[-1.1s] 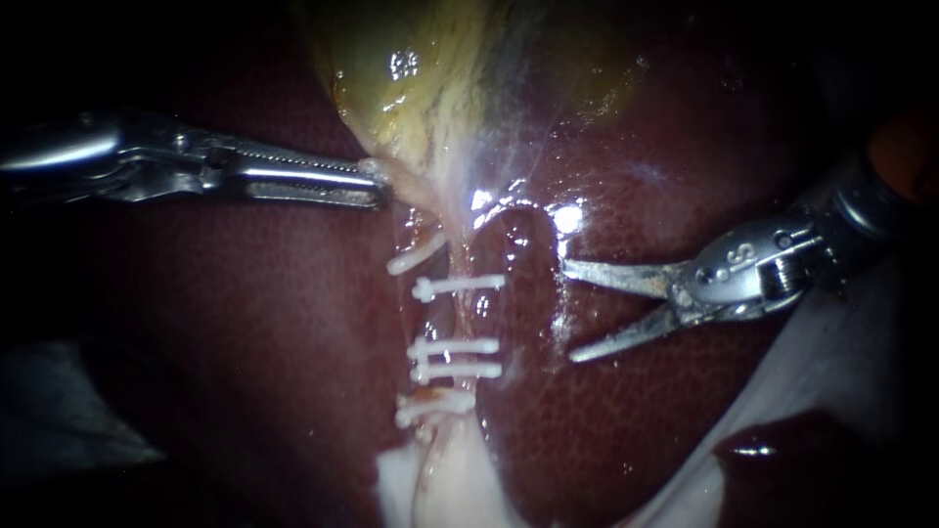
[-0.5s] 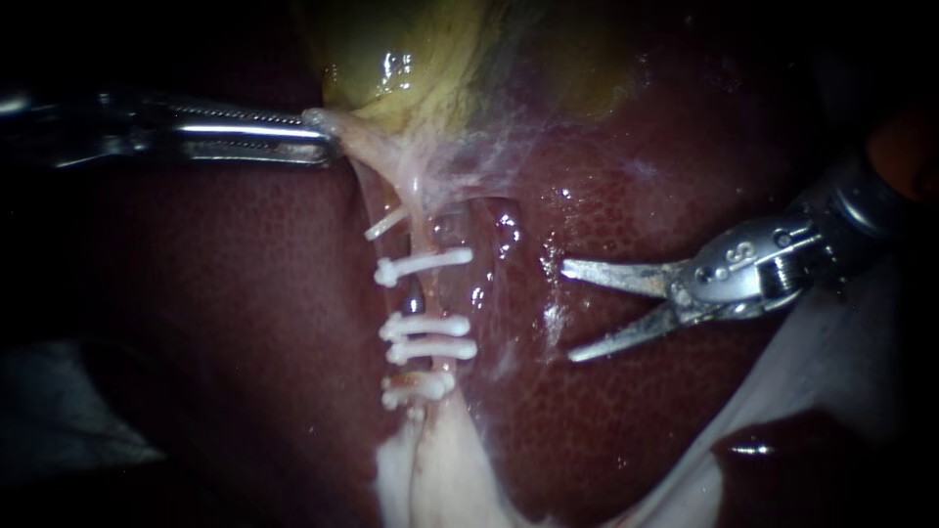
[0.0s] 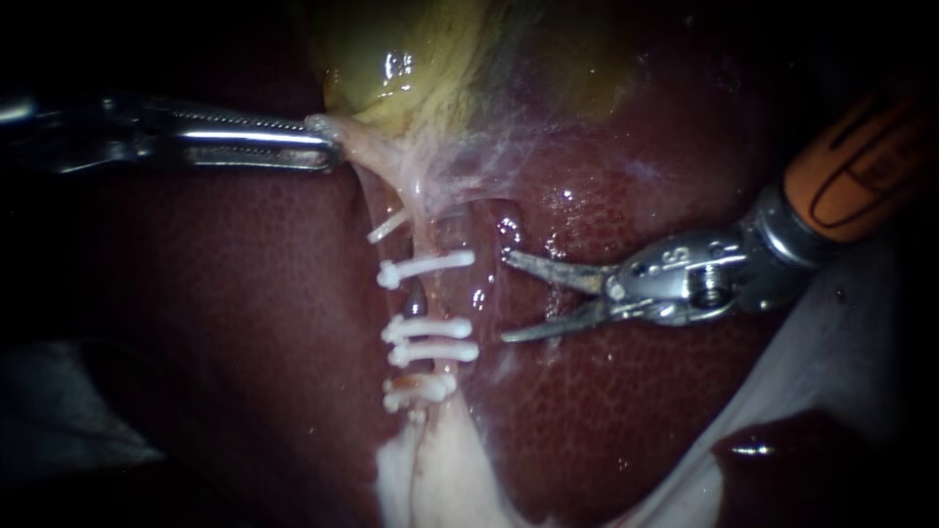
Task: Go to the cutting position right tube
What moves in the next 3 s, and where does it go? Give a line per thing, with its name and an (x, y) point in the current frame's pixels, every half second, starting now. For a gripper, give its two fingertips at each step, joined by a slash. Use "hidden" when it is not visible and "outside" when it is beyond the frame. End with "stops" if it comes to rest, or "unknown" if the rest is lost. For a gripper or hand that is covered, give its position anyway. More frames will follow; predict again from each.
right gripper: (503, 255)/(502, 339) (465, 265)/(461, 341) (428, 275)/(421, 343) (386, 283)/(383, 348) (348, 286)/(356, 352) (328, 286)/(336, 352) (315, 286)/(324, 352)

